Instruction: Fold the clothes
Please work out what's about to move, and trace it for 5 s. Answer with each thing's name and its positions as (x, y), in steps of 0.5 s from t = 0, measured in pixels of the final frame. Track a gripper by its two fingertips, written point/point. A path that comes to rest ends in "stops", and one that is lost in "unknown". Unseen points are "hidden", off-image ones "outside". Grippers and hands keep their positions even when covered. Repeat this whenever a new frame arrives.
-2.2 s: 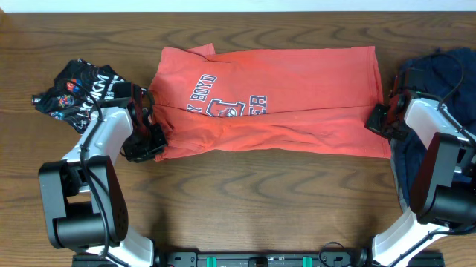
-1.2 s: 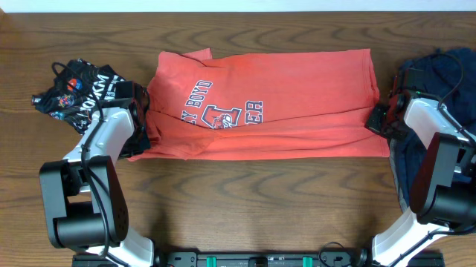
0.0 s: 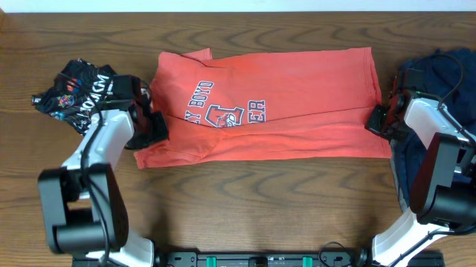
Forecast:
red T-shirt: (266, 107) (264, 122) (262, 136) stops
robot's left gripper: (155, 139)/(166, 134) (155, 150)/(167, 145) (153, 193)/(165, 189) (136, 162)/(166, 151) (145, 75)/(180, 74) (170, 69)/(201, 76) (175, 81)/(204, 88) (182, 81)/(209, 89) (179, 78)/(206, 81) (180, 80)/(198, 81) (187, 79)/(188, 79)
robot's right gripper: (378, 132)/(378, 132) (378, 138)/(378, 138) (383, 169)/(383, 169) (387, 155)/(391, 157) (375, 117)/(388, 123) (373, 119)/(386, 124) stops

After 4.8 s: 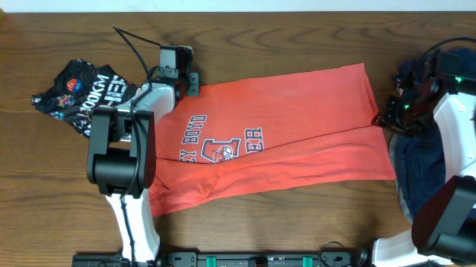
red T-shirt: (262, 137) (262, 136) (262, 136) (262, 136) (262, 136) (262, 136) (263, 139) (263, 150) (260, 160) (260, 163) (260, 164)
robot's left gripper: (185, 80)/(189, 80) (185, 69)/(186, 69) (181, 74)/(182, 74) (181, 89)/(182, 88) (181, 91)/(182, 91) (181, 91)/(182, 91) (175, 90)/(176, 90) (156, 121)/(157, 120) (151, 154)/(152, 154) (154, 175)/(155, 175) (154, 184)/(155, 184)
robot's right gripper: (373, 122)/(386, 127) (371, 112)/(385, 118) (363, 76)/(382, 80) (353, 68)/(371, 73) (348, 63)/(366, 68) (358, 66)/(358, 66) (365, 70)/(365, 70) (392, 93)/(392, 93) (398, 126)/(398, 126) (399, 136)/(399, 136) (400, 138)/(400, 138)

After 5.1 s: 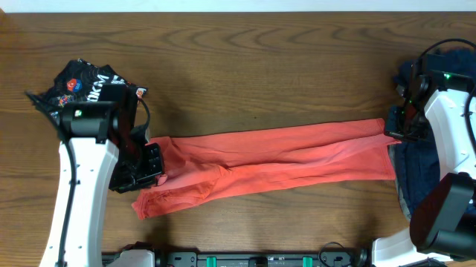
robot's left gripper: (155, 184)/(156, 184) (157, 186)/(158, 186) (157, 186)/(158, 186) (157, 180)/(158, 179) (161, 148)/(162, 148) (164, 157)/(164, 156) (159, 155)/(168, 152) (174, 143)/(174, 142) (213, 133)/(214, 133) (204, 147)/(220, 148) (159, 157)/(179, 150)
robot's right gripper: (400, 138)/(400, 138) (401, 142)/(401, 142) (400, 145)/(409, 147) (388, 142)/(390, 143) (378, 150)/(380, 151) stops

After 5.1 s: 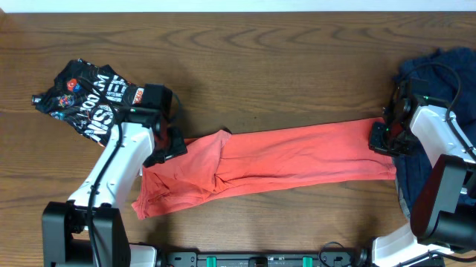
red T-shirt: (260, 164) (260, 164) (260, 164) (260, 164) (260, 164) (260, 164) (260, 166) (260, 167) (262, 164) (257, 156) (247, 147)
robot's left gripper: (158, 158)/(179, 151) (165, 170)/(166, 170) (162, 181)/(163, 180) (147, 181)/(170, 174) (153, 173)/(163, 171) (156, 178)/(166, 175) (158, 195)/(159, 195) (157, 197)/(164, 196) (152, 191)/(171, 184) (151, 161)/(168, 154) (132, 164)/(154, 151)
robot's right gripper: (377, 151)/(379, 151) (377, 151)/(379, 151) (377, 151)/(380, 151) (377, 151)/(380, 152) (377, 151)/(380, 152) (377, 151)/(380, 152) (377, 151)/(380, 152) (377, 150)/(381, 151) (372, 146)/(390, 150) (373, 148)/(394, 152) (374, 148)/(396, 154)

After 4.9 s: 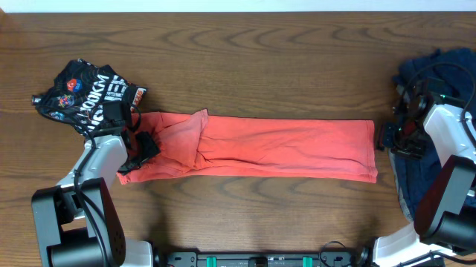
red T-shirt: (247, 147) (247, 148) (247, 148) (247, 147) (246, 147) (240, 147) (234, 147) (228, 147) stops
robot's left gripper: (132, 164)/(152, 151) (127, 166)/(157, 146) (126, 170)/(156, 150) (127, 171)/(156, 153) (127, 172)/(156, 153) (127, 174)/(157, 155) (128, 180)/(158, 160) stops
robot's right gripper: (376, 148)/(398, 154) (367, 148)/(388, 154) (358, 153)/(378, 158) (360, 153)/(369, 156) (361, 154)/(361, 154) (380, 129)/(380, 129) (327, 126)/(327, 126) (293, 129)/(293, 129) (274, 140)/(274, 140) (249, 142)/(267, 140) (266, 142)/(282, 139)

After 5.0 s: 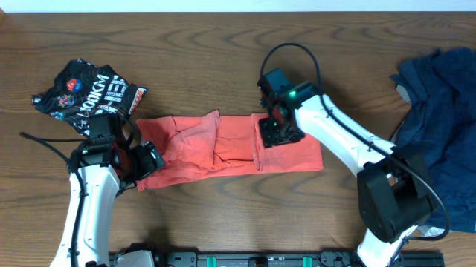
red T-shirt: (225, 147) (225, 147) (225, 147) (221, 146) (205, 141) (226, 139) (239, 139) (244, 140) (251, 142) (248, 141) (247, 139)
robot's left gripper: (128, 180)/(159, 161) (136, 162)/(166, 148) (147, 150)/(172, 141) (164, 150)/(165, 149) (135, 131)/(136, 131) (199, 123)/(200, 123) (232, 122)/(233, 122) (247, 126)/(248, 126) (257, 126)/(268, 127) (231, 111)/(246, 109) (206, 116)/(221, 112)
robot's right gripper: (266, 142)/(282, 139) (300, 132)/(319, 133) (307, 129)/(326, 131) (307, 130)/(326, 132) (328, 128)/(348, 131) (329, 130)/(349, 132) (326, 129)/(339, 130) (300, 143)/(308, 143) (298, 146)/(307, 146) (307, 134)/(320, 135) (255, 135)/(266, 132)

